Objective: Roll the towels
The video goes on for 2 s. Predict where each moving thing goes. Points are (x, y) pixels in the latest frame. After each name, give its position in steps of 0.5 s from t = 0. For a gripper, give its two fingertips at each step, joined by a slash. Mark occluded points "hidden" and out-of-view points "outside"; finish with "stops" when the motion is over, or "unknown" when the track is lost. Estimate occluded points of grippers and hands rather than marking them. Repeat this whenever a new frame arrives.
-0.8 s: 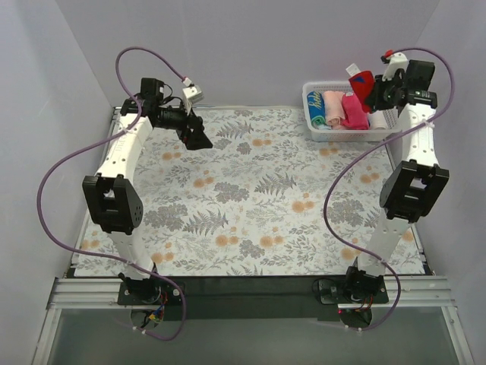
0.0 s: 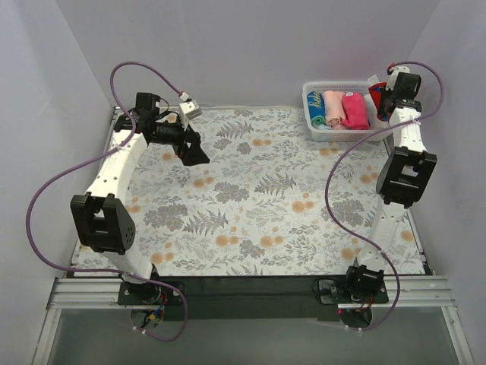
red and blue rolled towel: (379, 101) (376, 106) (373, 110) stops
robot's right gripper: (382, 109)/(387, 110) (374, 116)/(379, 116) (368, 122)/(379, 121) (370, 117)/(387, 116) (366, 112)/(394, 110)

